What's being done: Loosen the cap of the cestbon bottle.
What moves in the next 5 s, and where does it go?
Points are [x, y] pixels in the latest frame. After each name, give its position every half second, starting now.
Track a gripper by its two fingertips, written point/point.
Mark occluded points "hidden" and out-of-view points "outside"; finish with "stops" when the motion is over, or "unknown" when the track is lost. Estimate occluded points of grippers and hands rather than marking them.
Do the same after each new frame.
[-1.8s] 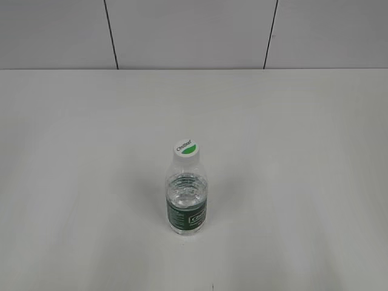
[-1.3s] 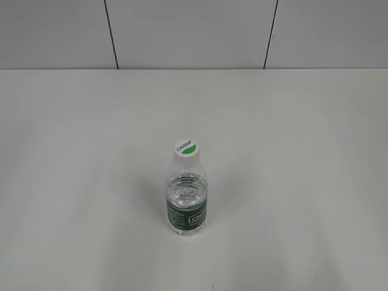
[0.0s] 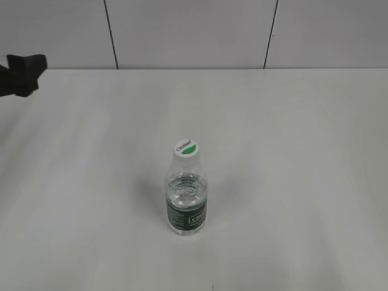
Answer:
robot's left gripper: [9, 54]/[42, 59] [81, 100]/[101, 112] [100, 129]/[112, 150] [121, 169]/[124, 194] [148, 187]/[145, 217] [160, 182]/[159, 211] [160, 184]/[158, 214] [160, 183]/[158, 213] [159, 180]/[160, 205] [163, 185]/[161, 210] [176, 184]/[172, 211]

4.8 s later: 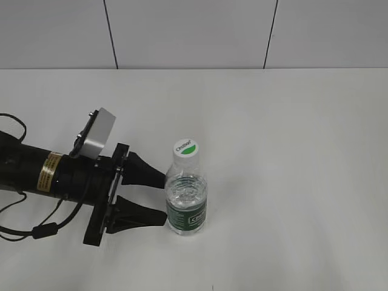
clear water bottle with green label and white cap: [186, 192] [192, 194] stops
robot's left gripper: [171, 189]/[167, 215] [188, 182]/[184, 210] [191, 181]/[188, 209] [192, 181]/[188, 208] [193, 176]/[190, 202] [192, 174]/[191, 204] [193, 176]/[192, 206] [195, 173]/[194, 202] [206, 176]/[207, 204] [215, 181]/[218, 209] [216, 181]/[220, 208]

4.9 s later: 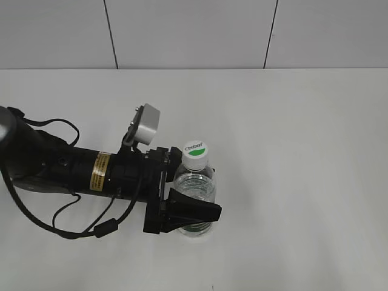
clear water bottle with green label and white cap: [195, 192] [195, 193] [195, 193] [195, 193] [196, 185] [202, 160] [205, 146] [205, 145] [204, 144] [204, 141] [204, 141]
robot's left gripper: [216, 181]/[220, 208] [217, 182]/[220, 206] [217, 183]/[220, 204] [217, 182]/[220, 203] [216, 174]/[220, 193] [224, 147]/[229, 166] [225, 135]/[230, 154] [224, 133]/[230, 151] [224, 132]/[230, 150] [224, 129]/[230, 146] [224, 128]/[230, 145]

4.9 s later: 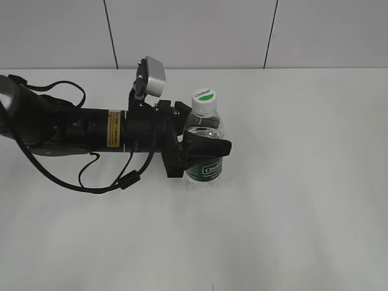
clear water bottle with green label and white cap: [204, 141] [204, 141] [204, 143] [202, 147] [200, 150] [199, 150] stops
robot's left gripper: [224, 128]/[230, 145] [224, 128]/[230, 145] [224, 133]/[230, 151] [223, 135]/[229, 153] [217, 140]/[224, 158] stops
robot's right gripper: outside outside outside [335, 72]/[378, 86] [241, 72]/[281, 84] [211, 85]/[248, 94] [200, 93]/[237, 102] [193, 109]/[229, 116] [186, 104]/[222, 112] [188, 113]/[219, 119] [193, 118]/[213, 121]

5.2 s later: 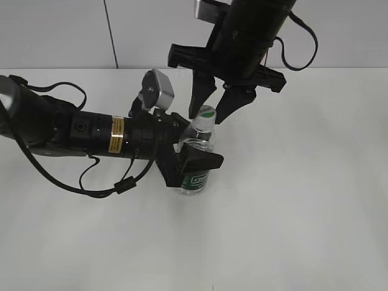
clear water bottle with green label and white cap: [197, 152] [197, 152] [198, 152] [198, 153] [199, 153] [200, 153] [202, 146] [203, 143] [202, 144] [202, 150] [202, 152]
robot's left gripper: [214, 140]/[222, 158] [214, 140]/[222, 158] [215, 141]/[222, 159] [217, 141]/[224, 159] [219, 141]/[225, 159] [219, 141]/[226, 159] [222, 135]/[229, 153] [223, 132]/[230, 149] [222, 133]/[229, 150] [219, 142]/[227, 158] [221, 141]/[228, 156]
robot's right gripper: [193, 118]/[213, 121] [196, 122]/[211, 116] [201, 126]/[207, 114] [206, 126]/[204, 111] [208, 126]/[202, 111] [208, 125]/[202, 110] [210, 127]/[203, 109] [209, 127]/[201, 101] [205, 105]/[204, 79] [202, 87]/[222, 71] [203, 83]/[235, 79]

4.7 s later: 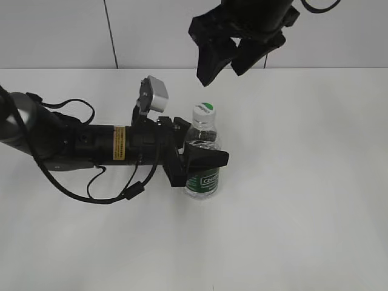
robot's right gripper: [205, 82]/[233, 73] [199, 94]/[231, 93] [190, 100]/[224, 106] [183, 105]/[217, 112] [189, 105]/[223, 111] [192, 104]/[226, 110] [188, 103]/[222, 109] [188, 103]/[222, 109] [188, 109]/[221, 113] [193, 110]/[214, 113] [194, 112]/[213, 111]

